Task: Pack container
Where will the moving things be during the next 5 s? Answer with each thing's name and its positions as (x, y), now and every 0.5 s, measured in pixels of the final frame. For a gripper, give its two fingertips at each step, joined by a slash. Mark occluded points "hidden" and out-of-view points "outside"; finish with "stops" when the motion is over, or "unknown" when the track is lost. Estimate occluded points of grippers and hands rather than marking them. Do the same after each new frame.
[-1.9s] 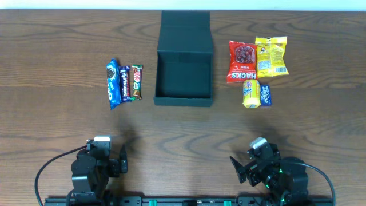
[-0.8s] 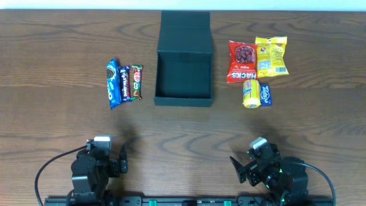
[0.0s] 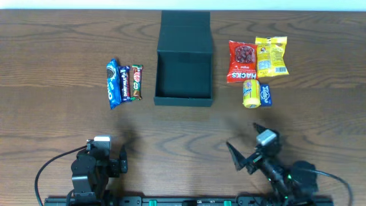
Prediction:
dark green box with open lid: (184, 59) (184, 59) (184, 59) (184, 59) (184, 59) (185, 59) (180, 67) (187, 66) (189, 68) stops
robot's left gripper: (95, 144)/(123, 147) (95, 144)/(123, 147) (95, 144)/(123, 147) (95, 144)/(123, 147) (94, 144)/(122, 147) (94, 144)/(122, 147) (94, 144)/(122, 147) (94, 144)/(122, 147) (94, 144)/(122, 147) (94, 143)/(122, 146) (118, 129)/(144, 140)
robot's right gripper: (227, 144)/(252, 126) (223, 147)/(235, 131) (211, 113)/(227, 103) (194, 100)/(218, 93) (197, 87)/(221, 79) (208, 87)/(212, 86) (212, 90)/(212, 90) (215, 97)/(215, 97) (217, 100)/(217, 100) (204, 100)/(231, 101) (209, 60)/(241, 53)

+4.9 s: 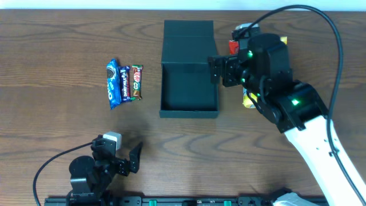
blue Oreo pack: (114, 84) (114, 84) (114, 84) (114, 84) (114, 84) (113, 83) (110, 80) (112, 63) (141, 66) (177, 74) (192, 78)
robot's left gripper: (116, 134)/(141, 143) (97, 113)/(128, 120) (87, 85)/(117, 90) (95, 81)/(121, 84) (99, 78)/(120, 80) (103, 82)/(117, 84) (104, 79)/(114, 80) (102, 59)/(112, 60) (171, 68)/(180, 70) (184, 68)/(192, 74) (191, 72)/(194, 81)
robot's right gripper: (209, 59)/(241, 53) (208, 59)/(241, 52) (210, 56)/(242, 50) (211, 59)/(243, 53) (211, 61)/(244, 55) (211, 61)/(244, 55) (219, 58)/(253, 53) (255, 48)/(290, 51) (263, 56)/(297, 62) (263, 62)/(296, 67) (262, 64)/(296, 70)

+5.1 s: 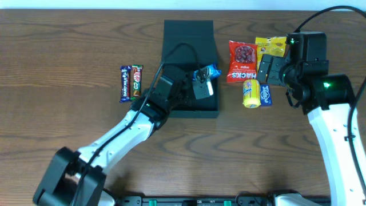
blue Oreo pack: (194, 79) (189, 84) hidden hidden (189, 91) (189, 91) (189, 92) (189, 92) (190, 88) (190, 85) (190, 83)
robot's left gripper: (194, 72)/(195, 81) (194, 78)/(192, 86) (197, 66)/(192, 86) (185, 48)/(191, 69) (192, 83)/(192, 83) (191, 92)/(191, 92) (190, 94)/(190, 94) (189, 94)/(190, 94) (186, 87)/(187, 87) stops

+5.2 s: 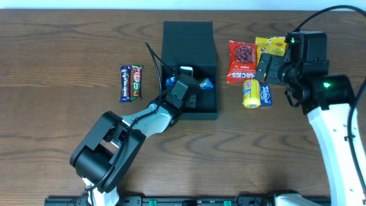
yellow snack bag: (272, 57) (272, 57) (272, 57) (272, 57) (272, 57) (272, 57) (271, 56) (278, 52) (264, 54) (225, 64) (195, 73)
robot's left gripper: (188, 86)/(188, 86) (186, 62)/(186, 62) (169, 52)/(179, 56) (136, 43)/(165, 50) (133, 43)/(162, 48) (128, 42)/(158, 47) (122, 40)/(152, 43) (122, 40)/(152, 43) (114, 37)/(145, 40) (104, 37)/(134, 38) (104, 37)/(134, 38)
robot's right gripper: (260, 63)/(293, 69) (260, 63)/(293, 69) (254, 53)/(283, 57) (291, 40)/(310, 46) (281, 43)/(293, 51) (275, 50)/(287, 59) (269, 54)/(277, 59) (274, 53)/(274, 53) (285, 23)/(285, 23) (209, 42)/(209, 42) (188, 72)/(188, 72)

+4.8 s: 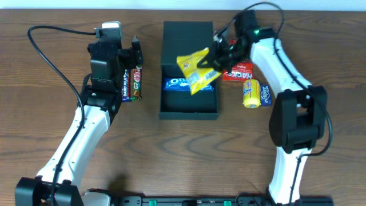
yellow snack bag: (198, 70) (187, 81) (183, 87) (182, 91) (182, 93) (181, 92) (181, 92) (181, 92) (180, 93) stops
robot's left gripper: (104, 37)/(134, 38) (104, 37)/(135, 38) (104, 37)/(135, 38) (104, 37)/(134, 38) (104, 37)/(134, 37) (104, 37)/(134, 38) (104, 37)/(134, 38) (104, 39)/(134, 40) (104, 39)/(134, 40) (113, 60)/(141, 63) (141, 85)/(142, 85)
robot's right gripper: (197, 67)/(197, 67) (186, 76)/(186, 76) (181, 82)/(181, 82) (169, 77)/(189, 91) (196, 68)/(197, 68) (187, 95)/(187, 95) (184, 82)/(184, 82) (184, 80)/(184, 80) (181, 85)/(181, 85) (192, 78)/(192, 78) (198, 79)/(198, 79)

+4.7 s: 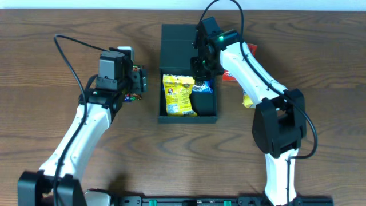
robot's left gripper: (124, 72)/(145, 74) (146, 88)/(146, 88) (154, 86)/(154, 86) (154, 84)/(155, 84) stops
robot's right gripper: (198, 76)/(198, 76) (199, 80)/(199, 80) (191, 91)/(191, 91) (183, 99)/(183, 99) (186, 89)/(186, 89) (184, 93)/(184, 93) (179, 95)/(179, 95) (176, 82)/(176, 82) (172, 83)/(172, 83) (169, 87)/(169, 87) (168, 90)/(168, 90)

